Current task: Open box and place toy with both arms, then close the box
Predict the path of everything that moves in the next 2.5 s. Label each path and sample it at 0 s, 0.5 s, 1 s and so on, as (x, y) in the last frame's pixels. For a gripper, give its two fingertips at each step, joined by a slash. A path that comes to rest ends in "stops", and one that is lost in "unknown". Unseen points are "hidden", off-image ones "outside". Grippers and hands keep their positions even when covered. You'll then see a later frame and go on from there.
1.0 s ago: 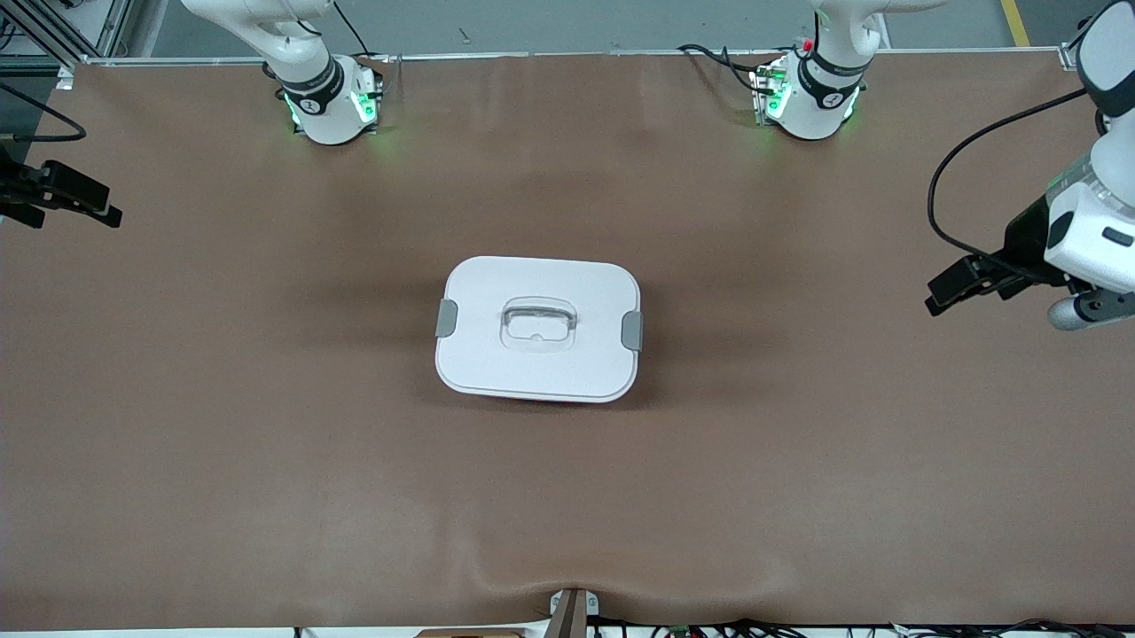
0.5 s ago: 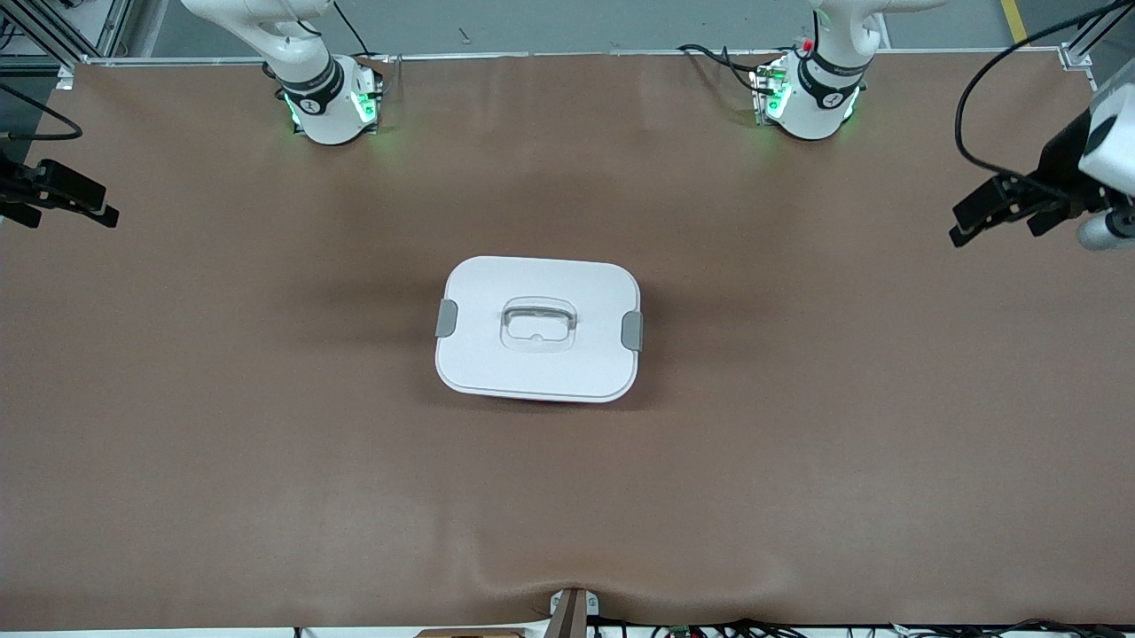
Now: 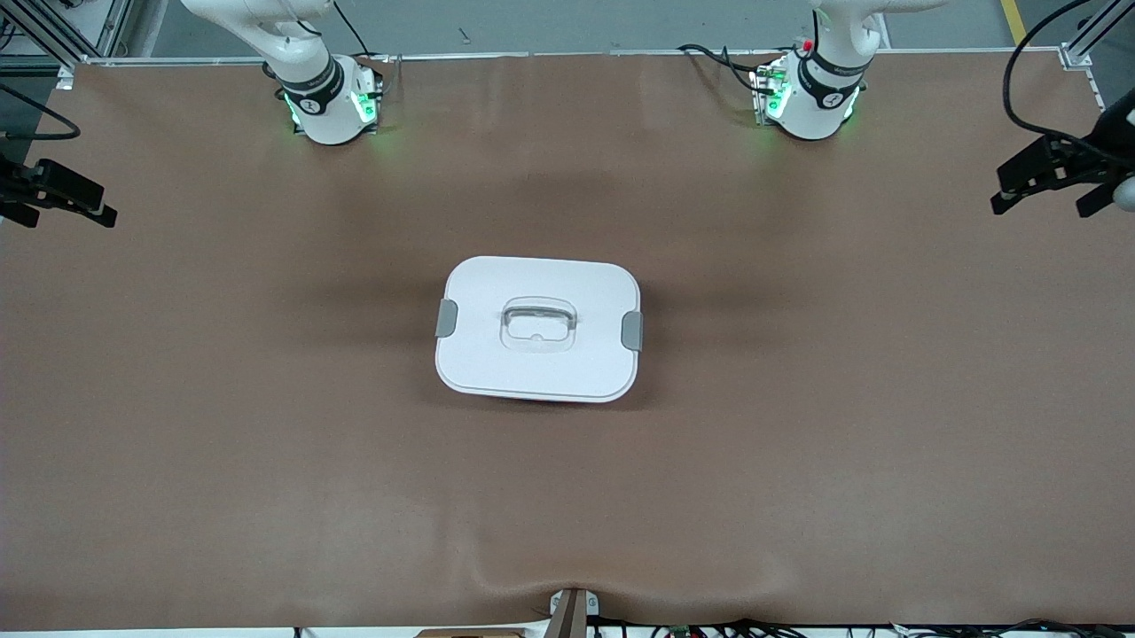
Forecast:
robot's left gripper: (995, 209)/(1075, 211) (996, 195)/(1075, 200) (988, 202)/(1065, 204) (978, 204)/(1055, 200) (992, 203)/(1072, 196) (992, 203)/(1072, 196)

